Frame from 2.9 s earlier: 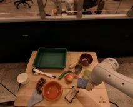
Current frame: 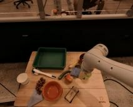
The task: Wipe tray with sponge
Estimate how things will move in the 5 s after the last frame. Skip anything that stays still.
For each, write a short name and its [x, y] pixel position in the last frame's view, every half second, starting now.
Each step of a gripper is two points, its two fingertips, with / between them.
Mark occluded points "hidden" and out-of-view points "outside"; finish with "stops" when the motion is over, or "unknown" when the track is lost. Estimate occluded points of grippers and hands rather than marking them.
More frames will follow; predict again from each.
blue sponge: [76, 72] [76, 70] [76, 68] [76, 66] [77, 80] [76, 86] [76, 86] stops
robot's right gripper: [83, 72]/[83, 72] [83, 70]/[84, 69] [81, 72]/[84, 65] [79, 73]/[85, 62] [79, 66]/[82, 61] [78, 66]/[80, 63] [77, 72]/[83, 62] [78, 74]/[83, 63] [79, 78]/[82, 65] [77, 83]/[81, 70] [76, 87]/[80, 74]

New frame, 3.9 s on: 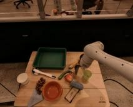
blue sponge: [77, 85] [77, 85] [77, 85] [77, 86] [77, 85] [77, 84] [77, 83] [77, 81] [76, 78] [75, 75] [74, 73]
robot's right gripper: [79, 76]/[83, 64] [78, 82]/[81, 70] [76, 86]/[80, 73] [76, 89]/[80, 77] [75, 90]/[80, 80] [76, 88]/[77, 84] [76, 85]/[76, 84] [76, 81]/[77, 81] [77, 79]/[77, 78] [78, 76]/[78, 75] [78, 72]/[79, 71]

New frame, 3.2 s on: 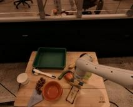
blue sponge: [77, 82] [76, 80] [75, 77] [74, 74] [73, 72] [72, 69] [71, 67] [71, 64] [70, 61] [69, 59] [68, 56]
robot's right gripper: [76, 83]/[77, 83] [76, 80]/[77, 80] [78, 78]/[78, 77] [79, 75]/[79, 74] [78, 71]/[79, 70] [78, 67]/[78, 66] [76, 63]/[77, 62] [74, 61]/[75, 60] [71, 60]/[72, 59] [69, 58]/[69, 58] [66, 57]/[67, 57]

